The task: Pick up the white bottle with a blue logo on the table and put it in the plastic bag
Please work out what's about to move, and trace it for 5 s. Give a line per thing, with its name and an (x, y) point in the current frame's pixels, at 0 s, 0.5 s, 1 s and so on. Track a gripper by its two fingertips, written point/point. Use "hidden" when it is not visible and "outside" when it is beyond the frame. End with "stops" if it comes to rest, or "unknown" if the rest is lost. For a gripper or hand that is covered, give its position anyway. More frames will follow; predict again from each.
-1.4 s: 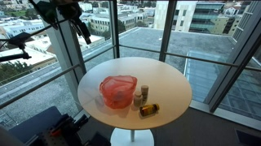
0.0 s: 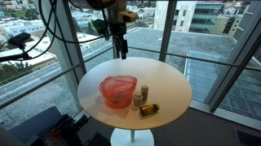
white bottle with blue logo: (144, 93) (144, 93) (144, 93) (144, 93) (144, 93) (144, 93) (144, 93) (144, 93) (145, 93) (147, 86) (144, 79)
gripper: (123, 59)/(118, 52) (132, 61)/(128, 54) (133, 63)/(130, 56) (138, 74)/(137, 66) (143, 80)/(143, 72) (146, 86)/(145, 78) (144, 90)/(143, 81) (144, 92)/(144, 84) (145, 91)/(144, 88) (147, 87)/(147, 83) (148, 70)/(147, 67)

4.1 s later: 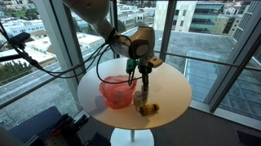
white bottle with blue logo: (145, 93) (147, 85) (143, 78) (135, 71) (128, 64) (122, 72) (119, 80) (122, 85) (124, 86) (124, 85) (125, 88)
gripper: (145, 91)/(145, 87) (148, 85)/(147, 82) (147, 67)/(147, 64) (138, 58)/(137, 55) (128, 60)/(127, 57) (120, 68)/(120, 66) (119, 76)/(118, 74) (123, 82)/(122, 79) (125, 82)/(124, 79) (124, 81)/(123, 78) (125, 85)/(125, 82)

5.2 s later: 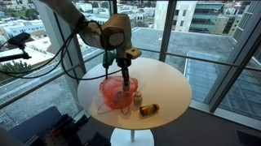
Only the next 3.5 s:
white bottle with blue logo: (126, 89) (127, 91) (125, 94) (124, 95) (123, 96) stops
gripper: (126, 86)/(126, 83) (127, 89)/(127, 85) (125, 93)/(125, 89) (124, 95)/(124, 91) (123, 95)/(123, 92) (123, 96)/(122, 92) (125, 94)/(123, 84) (125, 87)/(122, 78)

